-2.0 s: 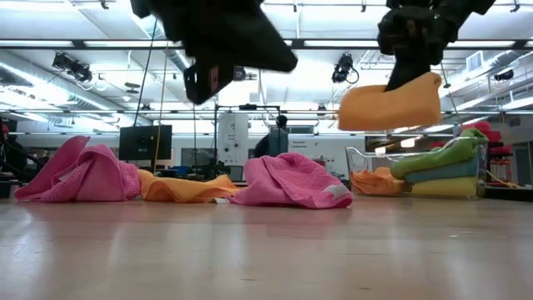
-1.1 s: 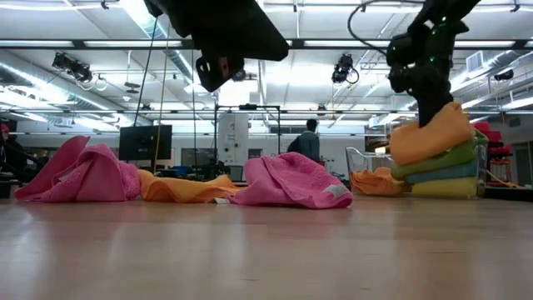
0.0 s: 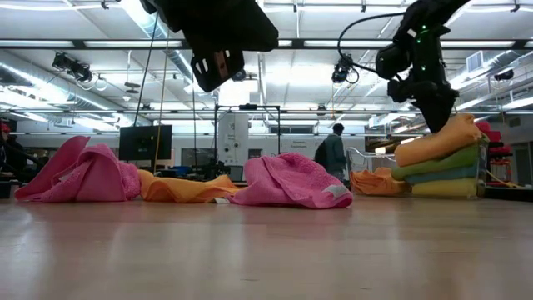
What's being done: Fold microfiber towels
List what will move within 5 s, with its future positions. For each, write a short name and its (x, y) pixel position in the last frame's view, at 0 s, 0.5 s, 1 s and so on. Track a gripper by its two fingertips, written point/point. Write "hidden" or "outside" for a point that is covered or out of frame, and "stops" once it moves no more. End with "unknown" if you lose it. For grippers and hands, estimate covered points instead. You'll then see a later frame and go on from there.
pink microfiber towel: (83, 176) (83, 176) (83, 176) (83, 176) (80, 179) (96, 169) (211, 137) (242, 138) (245, 149) (252, 161) (269, 176)
robot's left gripper: (276, 43)/(275, 36) (273, 53)/(273, 49) (208, 107)/(207, 106) (138, 118)/(132, 117) (74, 175)/(46, 179) (110, 171)/(109, 171) (227, 24)/(227, 23) outside (246, 15)/(246, 13) (265, 73)/(266, 72) (284, 107)/(284, 106)
robot's right gripper: (435, 132)/(441, 132) (404, 108)/(410, 112) (325, 83)/(329, 95) (314, 102)/(319, 117) (301, 89)/(308, 106) (300, 85)/(308, 104) (306, 72)/(316, 96) (301, 51)/(312, 78) (311, 31)/(318, 57) (343, 18)/(343, 46) (357, 48)/(359, 72)

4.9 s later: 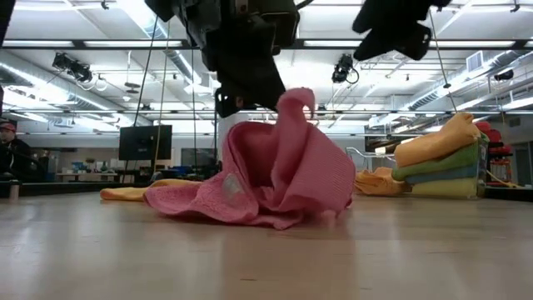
pink microfiber towel: (266, 175) (277, 179) (278, 181) (279, 181) (273, 168) (273, 140) (288, 134) (296, 134) (307, 136) (318, 137) (315, 136)
robot's left gripper: (289, 108)/(290, 107) (229, 118)/(230, 93) (203, 183)/(183, 183) (217, 223)/(199, 229) (207, 134)/(207, 133) (235, 40)/(235, 39) (262, 28)/(262, 27) (263, 29)/(263, 26) (295, 17)/(295, 13) (297, 43)/(297, 40) (286, 38)/(286, 37)
robot's right gripper: (353, 35)/(355, 60) (370, 126)/(372, 141) (362, 83)/(367, 99) (356, 67)/(362, 87) (378, 28)/(377, 58) outside/(318, 14) (299, 1)/(302, 39) (305, 28)/(305, 35) (321, 36)/(321, 42) outside/(357, 1) (365, 34)/(362, 45)

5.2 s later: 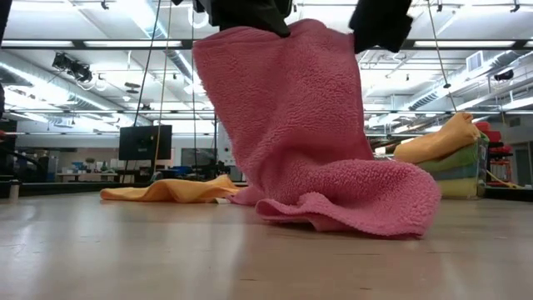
pink microfiber towel: (312, 136) (321, 141) (330, 147) (337, 149) (343, 148) (342, 145) (336, 137) (329, 134) (361, 136) (393, 137) (416, 81)
robot's left gripper: (287, 39)/(287, 35) (288, 40)/(288, 35) (304, 38)/(305, 27) (316, 65)/(321, 28) (329, 48)/(333, 27) (330, 5)/(331, 3) outside outside outside outside outside
robot's right gripper: (357, 30)/(352, 52) (338, 44)/(337, 49) (347, 33)/(347, 33) (346, 35)/(346, 35) (346, 18)/(346, 19) (342, 22)/(336, 33) outside/(322, 33) outside/(299, 21) outside outside outside

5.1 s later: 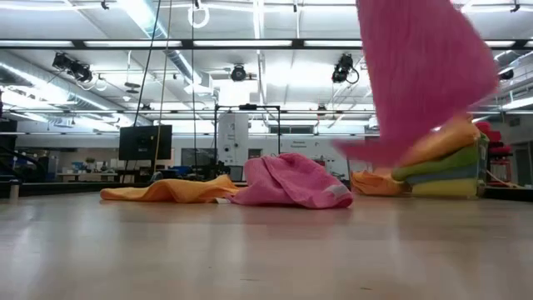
pink microfiber towel: (421, 67) (443, 46) (446, 83) (370, 110) (367, 94) (356, 95) (345, 95) (340, 93) (349, 89) (334, 97) (326, 98)
robot's left gripper: outside outside outside outside outside (310, 23)/(314, 10) (289, 69)/(290, 59) (293, 80)/(300, 66) (299, 101)/(313, 83) (292, 67)/(292, 67) (269, 7)/(269, 6)

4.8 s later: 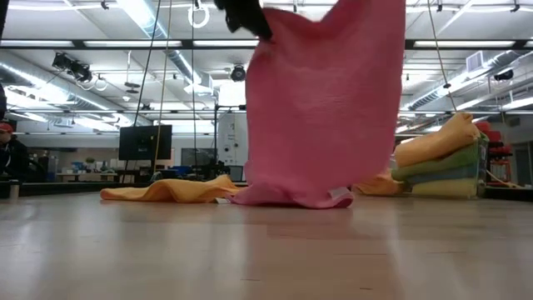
pink microfiber towel: (323, 102) (330, 92) (329, 118) (324, 169) (315, 221) (295, 239) (278, 248) (274, 247) (271, 247) (298, 127) (303, 60)
robot's left gripper: (273, 39)/(273, 39) outside outside outside (181, 161)/(180, 159) (184, 216)/(174, 207) (203, 181)/(159, 179) (224, 219)/(165, 241) (175, 256)/(172, 257) outside outside
robot's right gripper: outside outside outside outside outside outside outside/(518, 121) (503, 61)/(492, 91) (480, 16)/(470, 55) outside outside

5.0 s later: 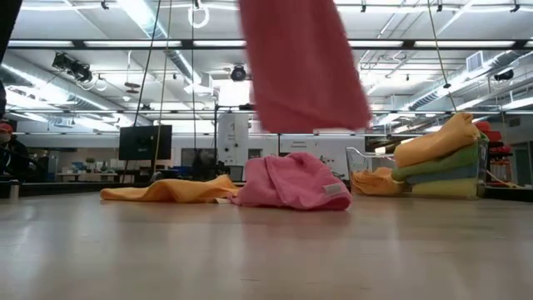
pink microfiber towel: (303, 60) hidden (100, 164) (119, 118) (157, 133) (196, 132) (268, 118) (398, 118) (436, 95) (446, 66) (456, 37)
robot's left gripper: outside outside (115, 73)/(115, 73) outside outside outside outside outside outside outside outside
robot's right gripper: outside outside outside outside/(352, 2) (307, 42)/(299, 81) (263, 0)/(267, 33) outside outside outside outside outside

